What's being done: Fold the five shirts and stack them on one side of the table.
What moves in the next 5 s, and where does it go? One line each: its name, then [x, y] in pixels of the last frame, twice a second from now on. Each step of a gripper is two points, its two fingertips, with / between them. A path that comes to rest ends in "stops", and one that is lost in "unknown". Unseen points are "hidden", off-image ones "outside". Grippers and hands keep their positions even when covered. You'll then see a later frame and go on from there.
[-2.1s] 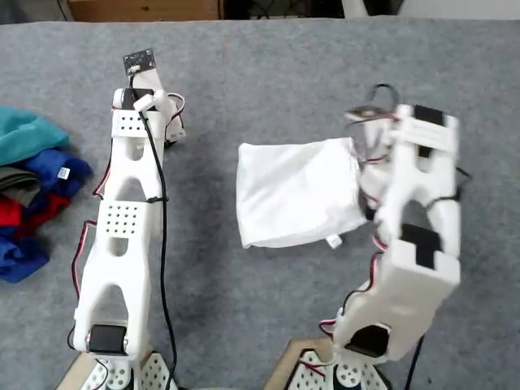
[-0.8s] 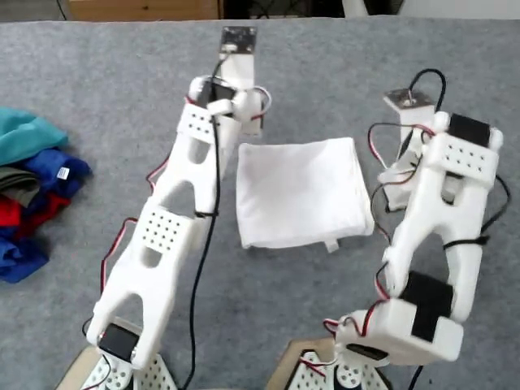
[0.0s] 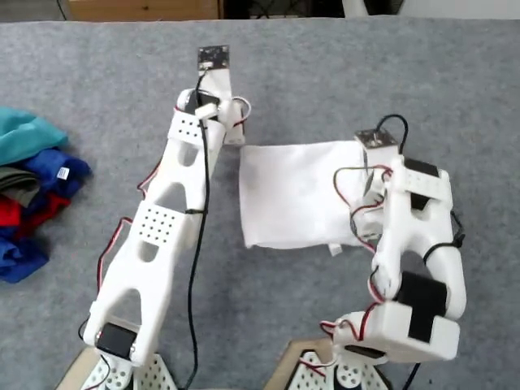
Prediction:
folded white shirt: [305, 195] [305, 195] [297, 193] [297, 193] [297, 193] [297, 193] [297, 193] [297, 193] [295, 193] [292, 182] [330, 165]
left gripper: [231, 152]/[223, 152] [254, 160]/[245, 158] [242, 162]/[233, 160] [237, 154]/[228, 152] [214, 141]/[205, 139] [182, 169]/[173, 167] [166, 190]/[158, 190] stops
right gripper: [366, 232]/[375, 234] [367, 233]/[376, 233] [362, 227]/[371, 227] [380, 221]/[389, 221] [386, 237]/[396, 238] [363, 243]/[390, 252] [341, 219]/[393, 243] [332, 211]/[387, 229] [342, 209]/[367, 217] [349, 190]/[358, 193] [384, 170]/[392, 173]

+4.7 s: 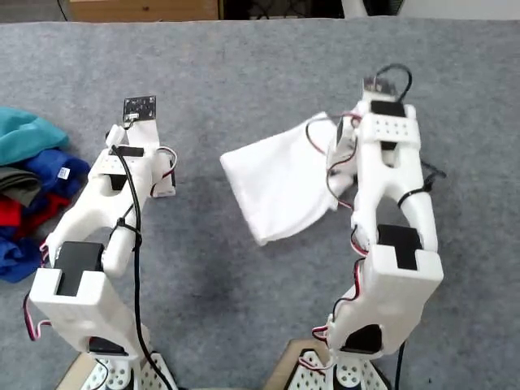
folded white shirt: [290, 175] [356, 158] [387, 158] [397, 160] [404, 162] stops
teal T-shirt: [18, 135] [18, 135] [18, 135] [18, 135] [17, 137] [14, 143] [11, 149] [82, 174] [201, 213] stops
left gripper: [163, 193]/[155, 193] [163, 193]/[155, 193] [163, 193]/[155, 193] [113, 174]/[101, 179] [76, 165]/[64, 173] [61, 169]/[53, 178] [47, 172]/[42, 183] [115, 196]/[110, 206] [239, 234]/[232, 241] [133, 194]/[120, 204] [35, 234]/[23, 244]
right gripper: [350, 178]/[358, 180] [407, 165]/[415, 168] [439, 168]/[447, 171] [444, 161]/[461, 171] [444, 157]/[470, 172] [438, 156]/[470, 173] [432, 156]/[471, 174] [429, 156]/[471, 175] [429, 156]/[471, 175] [345, 161]/[385, 161] [207, 217]/[242, 194]

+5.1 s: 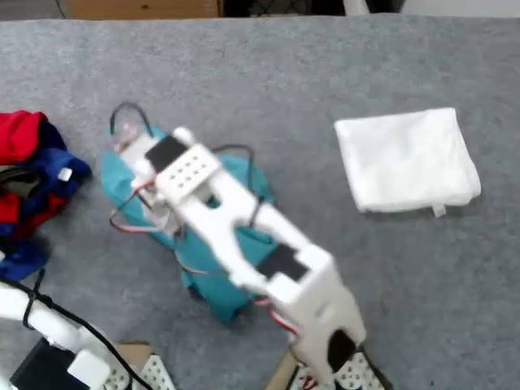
teal T-shirt: [201, 213] [202, 217] [219, 230] [268, 245] [278, 243] stops
right gripper: [177, 231]/[211, 203] [212, 242]/[231, 226] [290, 247]/[298, 243] [368, 247]/[380, 244] [341, 216]/[369, 205] [175, 216]/[199, 196] [154, 230]/[174, 206] [147, 234]/[164, 210] [149, 231]/[164, 211] [151, 227]/[164, 212] [158, 214]/[165, 208]

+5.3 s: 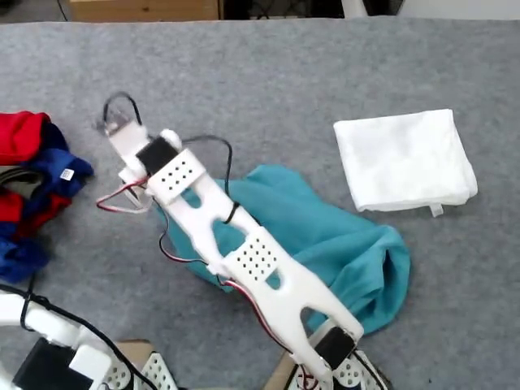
teal T-shirt: [277, 242] [219, 246] [167, 262] [183, 268] [188, 270] [189, 271] [191, 262] [191, 242] stops
left gripper: outside outside outside [82, 258]/[63, 273] [128, 284]/[104, 292] [163, 319]/[139, 315] [168, 295]/[157, 294] [157, 251]/[142, 249] [157, 248]/[123, 237] [153, 244]/[127, 236] [150, 240]/[132, 236]
right gripper: [157, 204]/[164, 198] [32, 184]/[41, 176] [133, 113]/[143, 106] [267, 147]/[276, 144] [292, 170]/[301, 168] [291, 172]/[300, 170] [291, 172]/[300, 170] [294, 170]/[303, 168] [302, 166]/[311, 164] stops

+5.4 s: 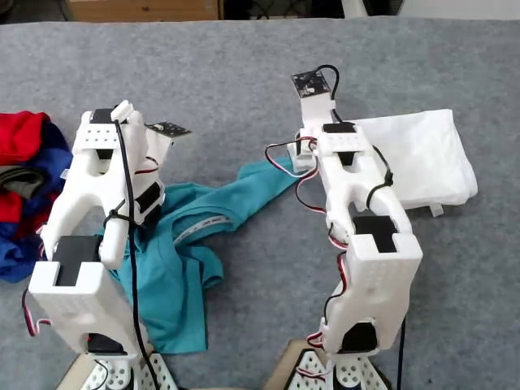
teal T-shirt: [189, 245] [186, 240] [188, 216] [207, 119] [256, 192] [217, 189] [207, 161] [212, 189] [213, 206] [210, 213] [209, 214]
left gripper: [147, 237]/[136, 235] [131, 213]/[122, 214] [119, 193]/[111, 198] outside outside [59, 144]/[52, 147] [62, 99]/[53, 102] [92, 164]/[85, 168] [112, 245]/[105, 249] [112, 266]/[104, 271] [109, 277]/[100, 280]
right gripper: [302, 166]/[311, 164] [303, 155]/[312, 153] [314, 126]/[324, 125] [371, 26]/[382, 24] [492, 41]/[500, 34] [330, 11]/[339, 9] [281, 6]/[290, 4] [279, 92]/[288, 90] [295, 183]/[304, 181] [308, 244]/[317, 242] [316, 262]/[324, 260]

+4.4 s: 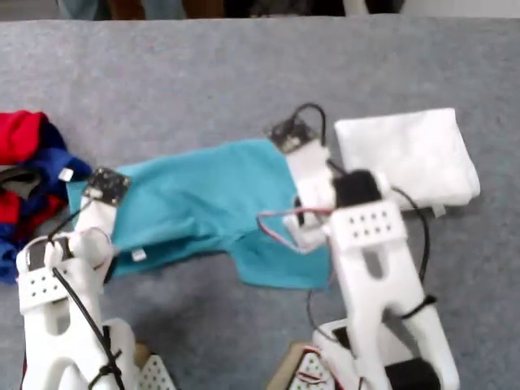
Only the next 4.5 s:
left gripper: [112, 264]/[105, 269] [110, 275]/[101, 278] [107, 286]/[97, 288] [81, 255]/[64, 260] [81, 227]/[60, 232] [89, 212]/[74, 214] [90, 208]/[80, 209] stops
right gripper: [306, 241]/[315, 238] [314, 258]/[323, 256] [322, 276]/[331, 274] [323, 241]/[340, 236] [302, 202]/[328, 194] [296, 172]/[317, 167] [304, 157]/[319, 155] [310, 148]/[323, 145] [310, 142]/[325, 137] [312, 199]/[325, 185]

